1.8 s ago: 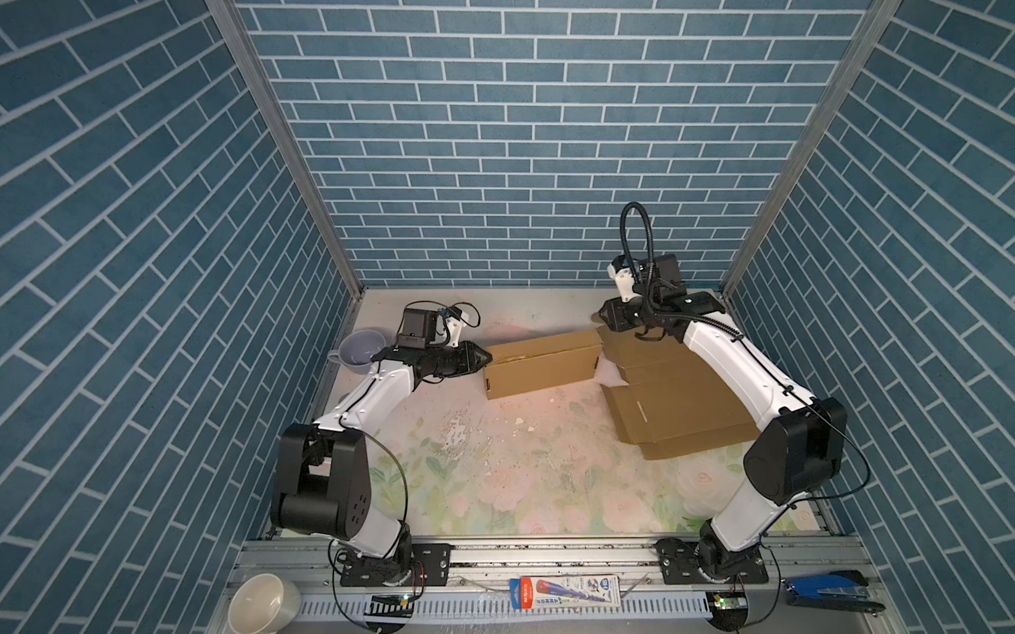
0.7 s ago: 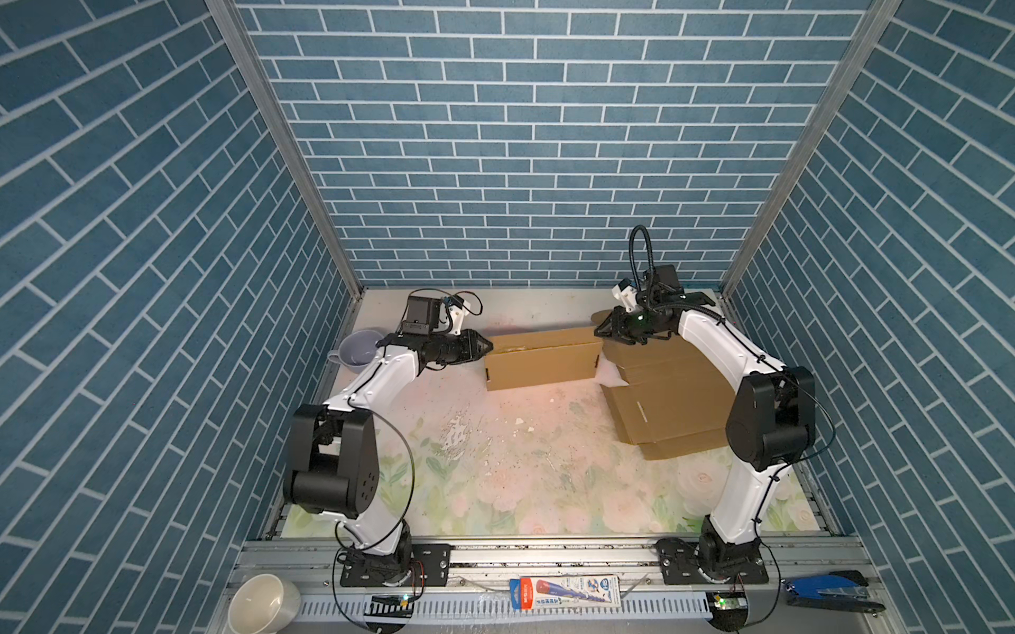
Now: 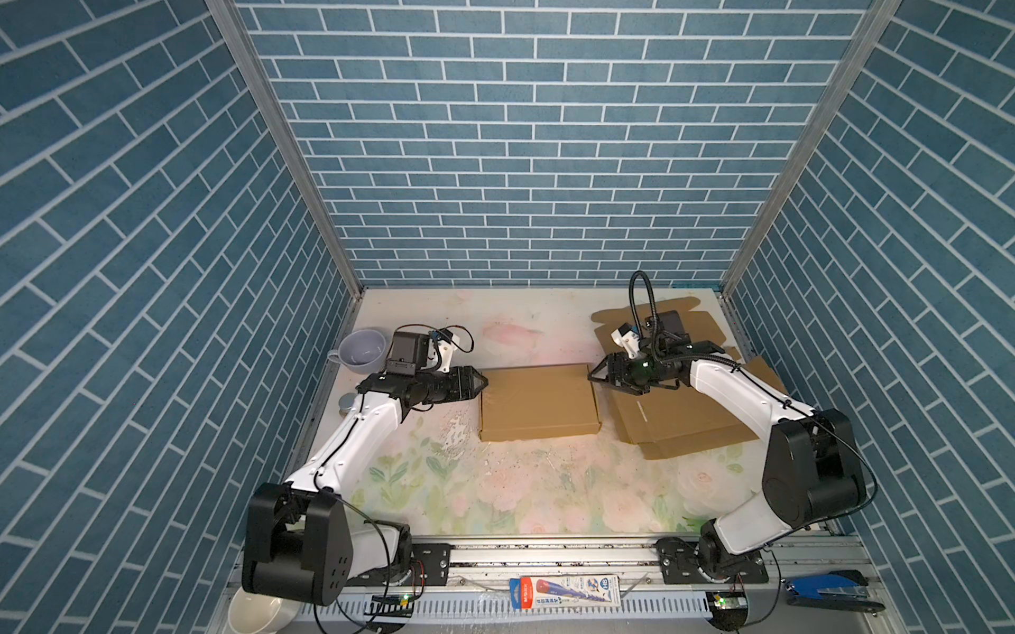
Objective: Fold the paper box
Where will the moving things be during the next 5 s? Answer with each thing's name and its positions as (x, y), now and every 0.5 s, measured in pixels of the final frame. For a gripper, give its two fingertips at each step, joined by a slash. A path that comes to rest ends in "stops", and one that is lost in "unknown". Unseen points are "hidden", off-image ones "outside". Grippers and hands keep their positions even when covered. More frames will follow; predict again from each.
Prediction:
closed brown cardboard box: (539, 401) (539, 407) (518, 385) (497, 363) (482, 356) (463, 353) (450, 349) stops
robot's left gripper: (465, 386)/(487, 382) (462, 412)/(485, 406) (461, 399)/(483, 391) (421, 336)/(443, 327) (402, 354)/(441, 347) (394, 338)/(418, 331) (433, 340)/(457, 337) (470, 347)/(498, 349) stops
robot's right gripper: (589, 377)/(605, 384) (583, 391)/(601, 399) (557, 381)/(573, 390) (530, 337)/(548, 349) (530, 363)/(546, 374) (504, 353)/(513, 362) (513, 347)/(528, 355) (601, 384)/(625, 383) (608, 411)/(629, 408) (610, 414)/(615, 412) (618, 411)/(618, 410)

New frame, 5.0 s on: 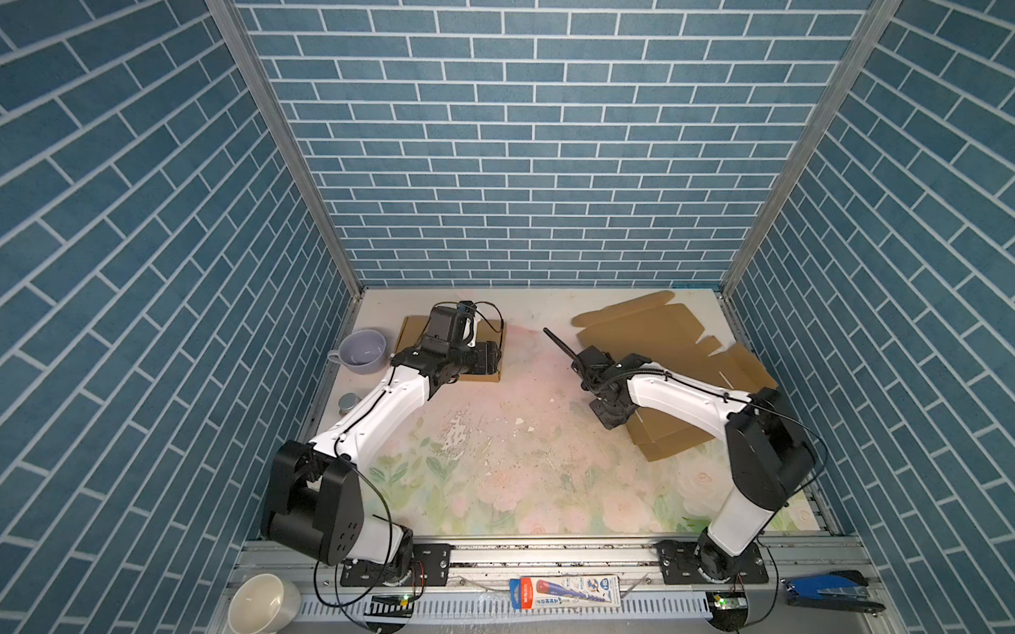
cardboard box blank with flaps: (674, 376) (553, 341) (562, 357) (571, 372) (573, 376) (572, 376) (571, 376) (569, 374) (569, 374) (572, 375) (591, 381)
robot's left gripper: (474, 353)/(500, 354) (465, 351)/(491, 350) (466, 347)/(491, 346) (511, 339)/(535, 343) (572, 372)/(592, 379) (565, 387)/(584, 393) (565, 388)/(583, 393) (565, 388)/(583, 393) (566, 388)/(584, 393) (566, 388)/(584, 393) (551, 340)/(572, 345)
robot's right gripper: (618, 411)/(618, 410) (601, 414)/(601, 414) (607, 433)/(609, 423) (616, 413)/(631, 397) (662, 391)/(674, 395) (645, 393)/(660, 403) (642, 394)/(651, 400) (634, 382)/(642, 386) (638, 378)/(640, 379) (637, 380)/(639, 381) (658, 366)/(658, 366)

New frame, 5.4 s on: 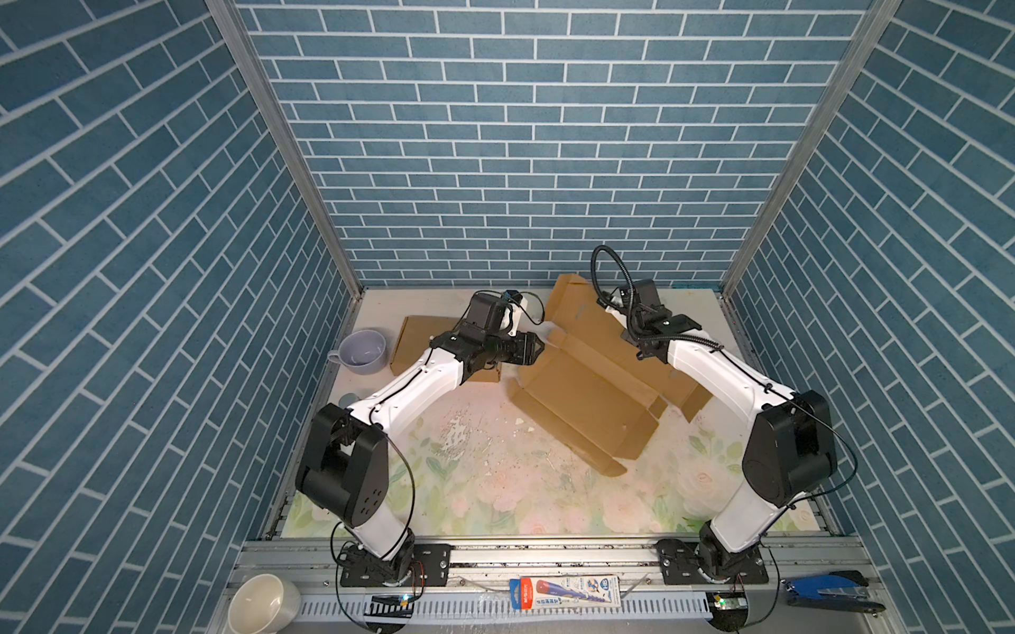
cardboard box blank with flaps: (607, 377) (604, 388) (604, 388) (604, 390) (606, 395) (606, 396) (606, 398) (611, 399) (612, 404) (616, 410) (618, 411)
robot's left gripper: (522, 343)/(543, 346) (489, 335)/(510, 335) (484, 333)/(505, 333) (486, 309)/(509, 310) (537, 324)/(563, 330) (554, 332)/(573, 336) (546, 330)/(565, 333) (489, 299)/(509, 302) (519, 324)/(535, 339) (524, 350)/(535, 369) (530, 366)/(541, 386)
robot's right gripper: (647, 317)/(647, 317) (622, 332)/(623, 332) (620, 330)/(620, 330) (621, 327)/(621, 326) (620, 334)/(620, 333) (619, 336)/(620, 335) stops

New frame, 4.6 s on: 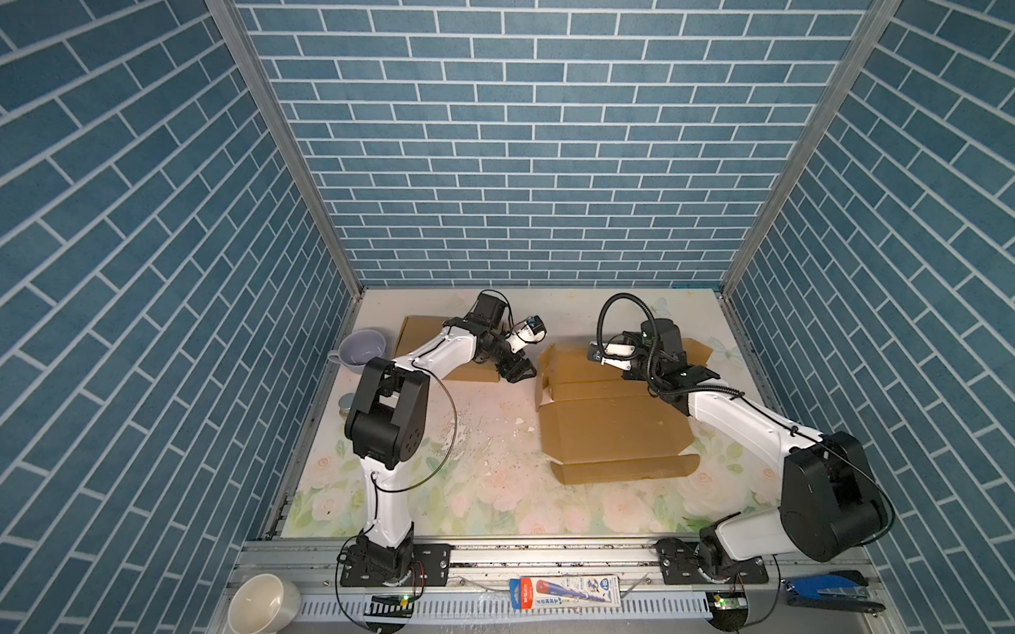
robot's left gripper: (525, 355)/(536, 374) (529, 366)/(540, 386) (529, 365)/(540, 386) (531, 367)/(543, 381) (506, 339)/(525, 353) (504, 343)/(522, 357) (528, 357)/(538, 371) (531, 358)/(540, 369) (516, 341)/(528, 352) (502, 308)/(519, 320) (526, 338)/(539, 356)

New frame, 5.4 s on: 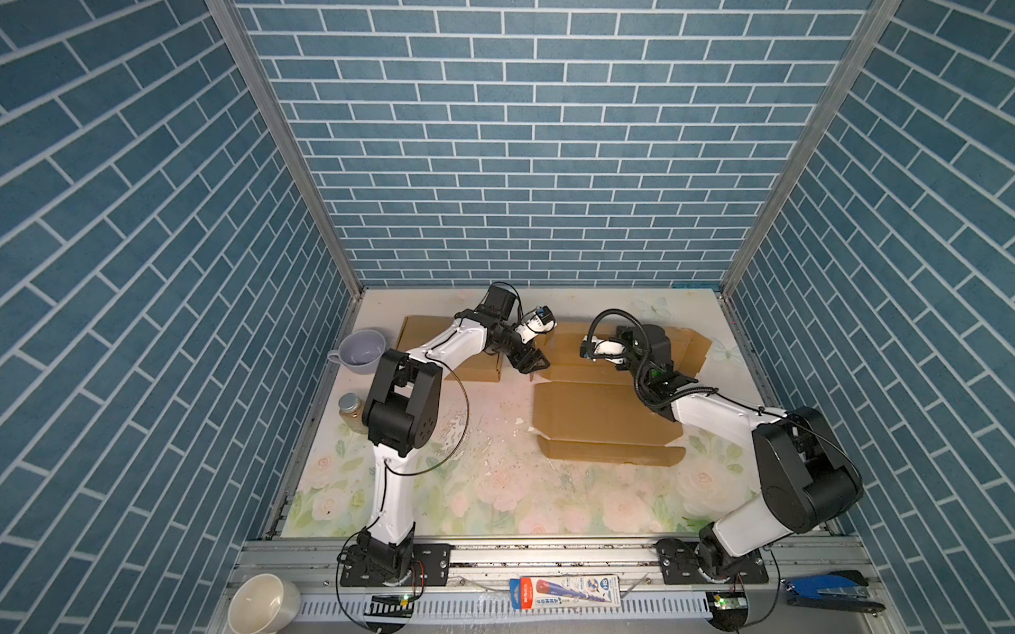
robot's left gripper: (536, 347)/(548, 365) (532, 348)/(546, 366) (498, 324)/(514, 335) (521, 330)/(538, 341) (532, 347)/(546, 361) (533, 350)/(547, 362) (540, 360)/(552, 370) (536, 353)/(554, 363) (537, 351)/(552, 358) (538, 349)/(539, 349) (530, 351)/(541, 353)

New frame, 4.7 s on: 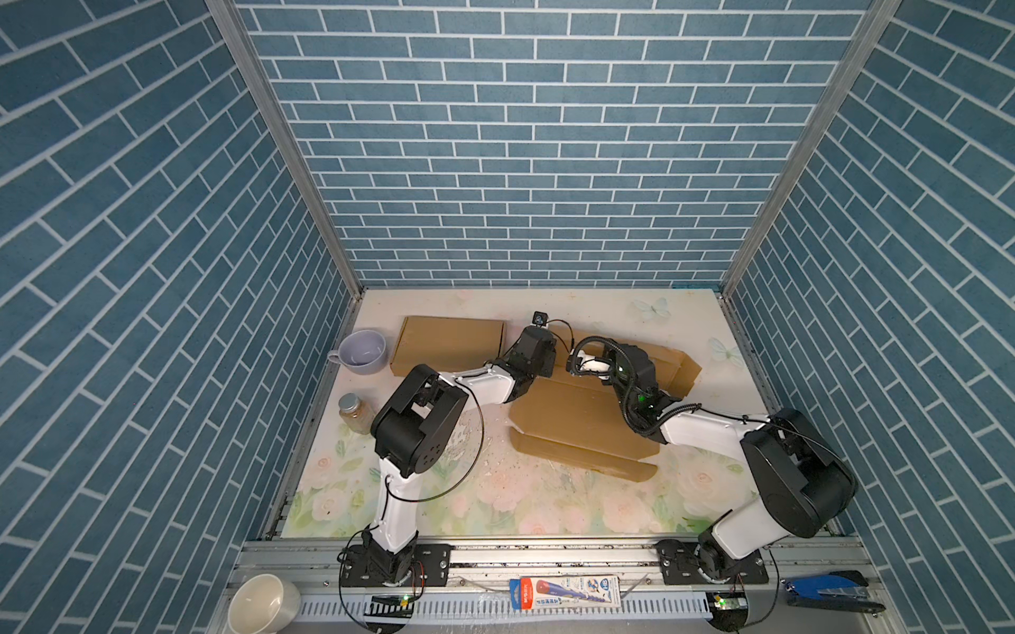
robot's left gripper: (539, 347)/(540, 348) (525, 355)/(540, 357) (534, 356)/(540, 357) (532, 358)/(533, 358) (522, 361)/(524, 361) stops
robot's right gripper: (608, 341)/(608, 340) (607, 341)/(607, 341) (607, 341)/(608, 341) (602, 360)/(607, 341) (608, 354)/(624, 342) (622, 332)/(638, 333) (614, 348)/(629, 350) (635, 333)/(662, 338) (622, 341)/(646, 346) (624, 338)/(637, 343) (657, 328)/(677, 336)

